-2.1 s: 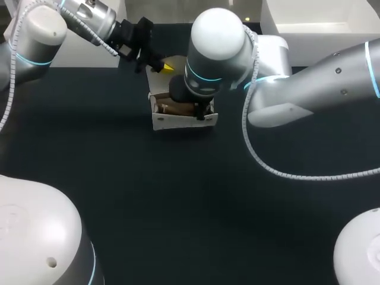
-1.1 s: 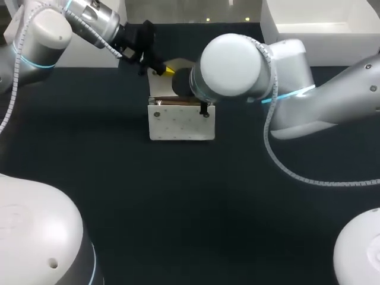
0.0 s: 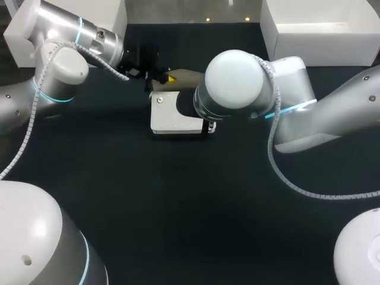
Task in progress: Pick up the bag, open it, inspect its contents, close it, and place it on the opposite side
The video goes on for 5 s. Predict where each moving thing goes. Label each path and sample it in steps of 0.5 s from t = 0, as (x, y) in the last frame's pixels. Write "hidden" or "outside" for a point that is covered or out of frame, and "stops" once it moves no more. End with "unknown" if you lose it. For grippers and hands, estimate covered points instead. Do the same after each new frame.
white handbag: (183, 102) (183, 105) (183, 110) (183, 112) (182, 114) (182, 114) (182, 115) (182, 119) stops
robot's left gripper: (172, 77) (173, 80) (174, 87) (176, 89) (177, 91) (177, 92) (177, 92) (175, 101) (174, 101) (172, 96) (172, 108)
robot's right gripper: (204, 110) (201, 114) (200, 126) (199, 129) (202, 126) stops

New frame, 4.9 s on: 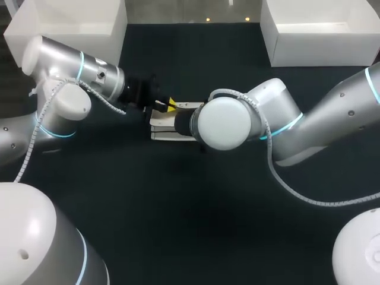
robot's left gripper: (172, 106) (173, 112) (172, 112) (172, 115) (171, 113) (170, 116) (172, 114) (172, 113) (173, 114) (172, 113) (170, 113)

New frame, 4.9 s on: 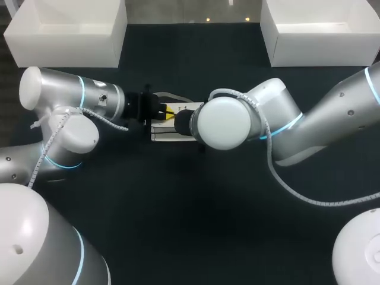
robot's left gripper: (169, 113) (170, 115) (166, 116) (168, 114) (168, 114) (169, 115) (167, 109) (160, 106) (147, 102) (143, 103) (143, 95)
robot's right gripper: (201, 123) (201, 124) (200, 123) (201, 124) (201, 124) (201, 124) (201, 125) (205, 118) (212, 107) (215, 105) (224, 97)

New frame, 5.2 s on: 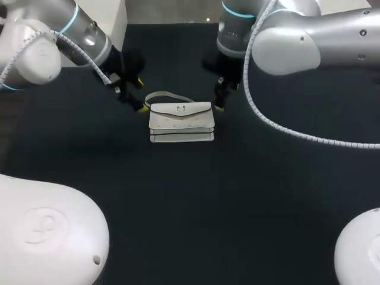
robot's left gripper: (141, 95) (136, 99) (131, 99) (131, 98) (130, 101) (132, 103) (133, 102) (137, 105) (142, 106) (144, 107) (147, 109)
robot's right gripper: (228, 96) (228, 101) (233, 103) (232, 102) (229, 95) (225, 98) (226, 101) (220, 105) (214, 107) (210, 107) (208, 107)

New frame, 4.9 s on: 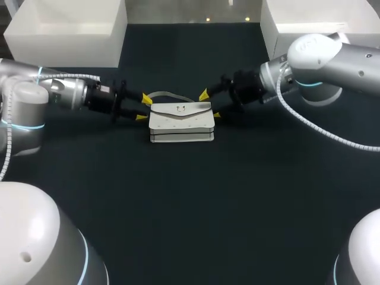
white handbag: (182, 120) (181, 120) (180, 119) (180, 120) (180, 120) (181, 120) (181, 120) (182, 121) (175, 121) (171, 120) (162, 117)
robot's left gripper: (146, 108) (152, 108) (151, 109) (152, 109) (152, 108) (149, 113) (149, 118) (149, 121) (147, 118) (139, 115) (131, 110)
robot's right gripper: (208, 107) (207, 108) (208, 110) (208, 111) (209, 111) (217, 111) (224, 111) (229, 111) (234, 110) (237, 107) (250, 100)

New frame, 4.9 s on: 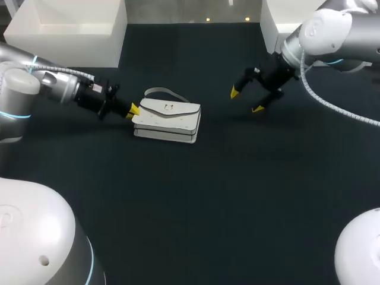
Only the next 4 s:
white handbag: (167, 118) (142, 110) (127, 105) (111, 100) (94, 96) (80, 94) (69, 93) stops
robot's left gripper: (135, 112) (111, 105) (94, 98) (81, 92) (63, 88) (48, 90) (36, 89) (33, 89) (30, 80)
robot's right gripper: (245, 102) (266, 97) (268, 93) stops

